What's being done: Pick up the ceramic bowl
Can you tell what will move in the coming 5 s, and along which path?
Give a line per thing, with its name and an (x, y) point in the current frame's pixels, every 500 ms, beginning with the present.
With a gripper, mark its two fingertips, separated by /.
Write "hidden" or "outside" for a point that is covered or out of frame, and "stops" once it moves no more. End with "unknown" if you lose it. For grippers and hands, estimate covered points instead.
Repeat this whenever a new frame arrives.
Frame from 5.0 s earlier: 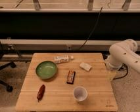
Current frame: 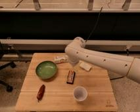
robot gripper: (73, 72)/(75, 72) (69, 71)/(72, 72) (67, 71)/(71, 72) (64, 70)/(70, 72) (62, 70)/(70, 73) (59, 69)/(69, 73) (57, 69)/(68, 73) (54, 68)/(67, 73) (52, 68)/(66, 73) (50, 67)/(65, 73) (47, 67)/(65, 73)

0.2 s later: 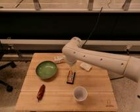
robot gripper: (71, 72)/(73, 72) (68, 71)/(72, 72) (66, 71)/(71, 72) (63, 70)/(70, 73) (61, 70)/(69, 73) (58, 69)/(68, 73) (56, 69)/(68, 73) (53, 68)/(67, 73) (51, 68)/(66, 73) (49, 67)/(65, 73) (47, 67)/(65, 73)

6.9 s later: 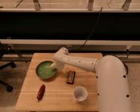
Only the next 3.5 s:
green ceramic bowl: (46, 70) (46, 70) (46, 70) (47, 70) (49, 69) (47, 67) (45, 65) (45, 64)
robot gripper: (47, 67)/(64, 73) (47, 67)/(65, 73) (47, 67)/(65, 73) (54, 70)/(63, 73) (57, 71)/(59, 71) (54, 67)/(56, 67) (52, 64)/(54, 65) (53, 63)/(54, 64)

